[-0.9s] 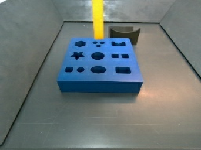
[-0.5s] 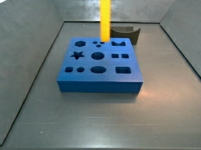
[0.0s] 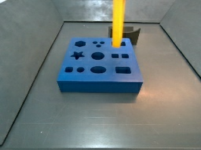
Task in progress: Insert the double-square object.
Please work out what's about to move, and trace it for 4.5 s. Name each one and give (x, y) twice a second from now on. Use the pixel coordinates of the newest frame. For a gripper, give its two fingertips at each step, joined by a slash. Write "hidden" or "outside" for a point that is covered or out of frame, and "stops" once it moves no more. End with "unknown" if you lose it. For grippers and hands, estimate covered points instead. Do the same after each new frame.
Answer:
yellow double-square peg: (118, 14) (122, 17) (121, 18) (118, 20) (116, 22) (121, 23) (127, 26) (126, 28) (126, 30) (122, 37)
gripper: outside (130, 5)/(115, 3) (126, 7)/(115, 4) (122, 8)/(115, 5) (117, 12)/(114, 8) (122, 14)/(120, 9) (130, 19)/(129, 13) (129, 20)/(128, 14) (128, 22)/(126, 17) (124, 28)/(123, 23)

